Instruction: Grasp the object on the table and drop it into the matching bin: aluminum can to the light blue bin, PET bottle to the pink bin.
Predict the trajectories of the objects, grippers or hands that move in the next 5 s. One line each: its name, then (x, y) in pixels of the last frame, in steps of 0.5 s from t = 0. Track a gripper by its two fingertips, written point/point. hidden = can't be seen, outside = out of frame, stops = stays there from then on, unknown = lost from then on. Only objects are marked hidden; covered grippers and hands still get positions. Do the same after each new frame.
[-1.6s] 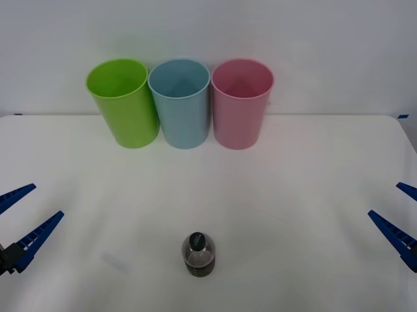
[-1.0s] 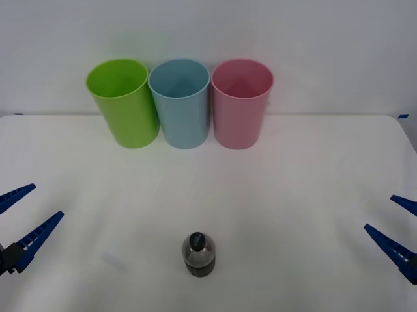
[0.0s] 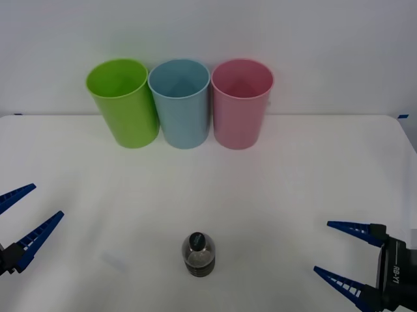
robot's right gripper: (316, 266)/(328, 225) (280, 279)/(288, 233) (254, 278)/(263, 231) (238, 281)/(246, 231) (223, 277)/(234, 230) (208, 280)/(220, 233) (194, 277)/(208, 231) (184, 273)/(200, 228) (182, 274)/(198, 229) (184, 265)/(194, 237) (187, 256)/(190, 246)

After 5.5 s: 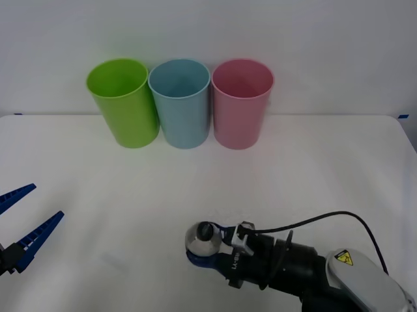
PET bottle with black cap: (203, 243) (220, 213) (245, 180) (270, 135) (289, 87) (273, 67) (257, 47) (250, 39) (251, 31) (251, 38) (244, 73)
robot's right gripper: (189, 244)/(193, 235) (204, 212)/(209, 203) (231, 180)/(235, 171) (253, 134)/(258, 128) (272, 85)/(277, 81) (261, 58)/(266, 55) (243, 44)/(249, 41) (237, 35)/(243, 33) (240, 27)/(247, 25) (240, 27)/(247, 25) (230, 32)/(258, 22)

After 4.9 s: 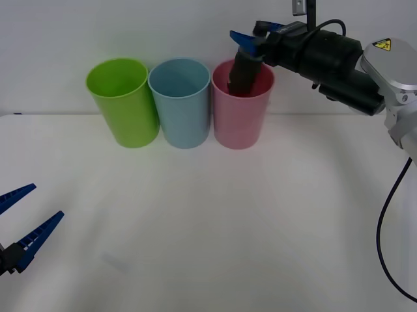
PET bottle with black cap: (248, 62) (234, 103) (242, 110) (241, 111) (238, 113) (237, 113) (236, 109) (238, 111) stops
robot's right gripper: (233, 31)/(255, 22) (234, 41)/(261, 29) (249, 59)/(274, 44) (271, 96)/(293, 75) (285, 131)/(306, 106) (299, 162)/(321, 134) (314, 187)/(336, 159) (330, 207)/(354, 179) (344, 217)/(372, 189) (355, 229)/(383, 199) (361, 236)/(383, 205)

